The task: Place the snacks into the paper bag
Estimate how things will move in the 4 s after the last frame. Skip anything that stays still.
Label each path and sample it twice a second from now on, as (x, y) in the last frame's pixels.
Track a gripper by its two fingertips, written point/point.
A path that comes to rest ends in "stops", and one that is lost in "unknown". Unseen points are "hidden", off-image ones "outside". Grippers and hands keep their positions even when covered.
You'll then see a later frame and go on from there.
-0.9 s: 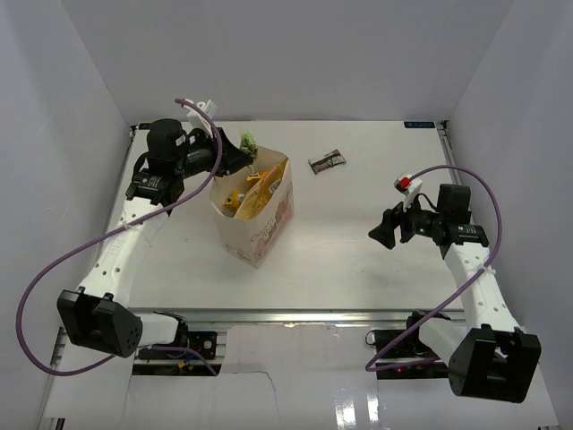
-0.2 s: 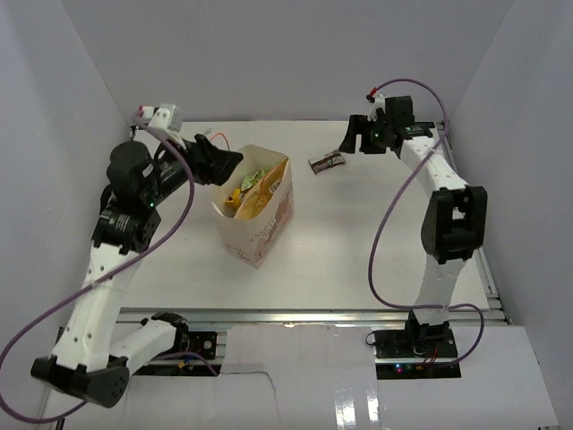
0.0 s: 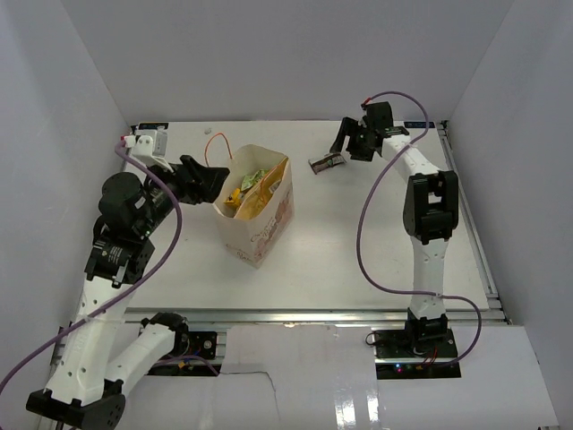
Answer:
brown snack bar: (327, 161) (322, 163) (328, 160) (352, 134) (272, 135) (226, 160) (238, 187) stops
robot's left gripper: (202, 165)/(227, 168) (200, 184)/(225, 180) (195, 193)/(220, 189) (198, 203)/(222, 200) (192, 206)/(216, 206) (181, 216)/(207, 216) (181, 204)/(210, 206) (177, 206)/(206, 205) (180, 218)/(207, 211)
robot's right gripper: (332, 150)/(351, 157) (323, 153)/(340, 161) (337, 164)/(337, 165) (364, 131)/(364, 130) (254, 99)/(255, 98) (225, 152)/(230, 142) (269, 131)/(292, 100) (375, 184)/(402, 172) (386, 208)/(416, 202)

